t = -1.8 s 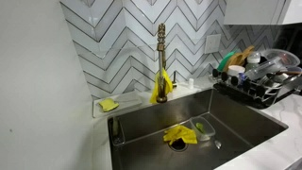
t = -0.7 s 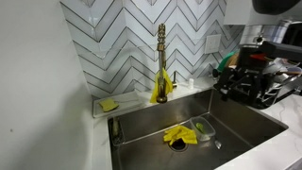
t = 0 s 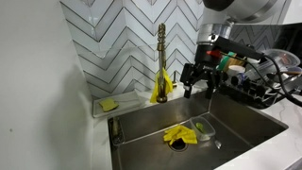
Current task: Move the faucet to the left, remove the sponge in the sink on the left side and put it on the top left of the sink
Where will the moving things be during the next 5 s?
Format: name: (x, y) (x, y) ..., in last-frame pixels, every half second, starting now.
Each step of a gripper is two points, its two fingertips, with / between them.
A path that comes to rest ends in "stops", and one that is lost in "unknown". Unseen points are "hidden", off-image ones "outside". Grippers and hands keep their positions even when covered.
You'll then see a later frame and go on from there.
gold spring faucet: (162, 65) (162, 65) (162, 65) (162, 65) (158, 64) (155, 64) stops
yellow rubber glove: (161, 86) (161, 86) (161, 86) (161, 86) (157, 84) (153, 83) stops
gripper: (208, 99)/(188, 99) (208, 98)/(188, 98) (179, 89)/(159, 86) (166, 89)/(146, 85) (156, 91)/(134, 85) (126, 106)/(97, 99) (121, 109)/(91, 102) (130, 121)/(102, 120) (133, 122)/(106, 125) (139, 122)/(116, 127) (138, 118)/(117, 124)

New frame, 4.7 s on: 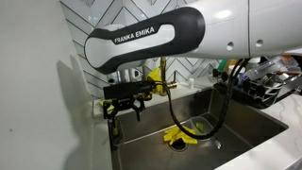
worn olive-green sponge: (116, 127) (116, 127) (116, 127) (116, 127) (116, 127) (116, 127) (116, 127) (115, 125) (114, 123) (113, 115) (111, 103)
gripper: (138, 120)/(117, 126) (136, 116)/(115, 122) (128, 114)/(109, 117) (127, 118)/(108, 121) (122, 123)/(113, 124) (123, 123)/(112, 124) (118, 124)/(116, 124) (117, 119)/(115, 119) (117, 118)/(115, 118) (115, 110)/(112, 110) (116, 95)/(114, 95)

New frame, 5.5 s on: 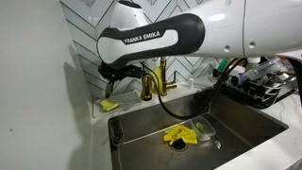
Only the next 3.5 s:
worn olive-green sponge: (109, 90) (105, 88) (102, 91) (106, 101) stops
gripper: (113, 84)/(111, 84) (109, 84)/(107, 84) (106, 87)/(104, 86) (111, 93)/(99, 89) (118, 97)/(99, 92) (127, 98)/(104, 95) (151, 91)/(127, 97) (149, 76)/(124, 83)

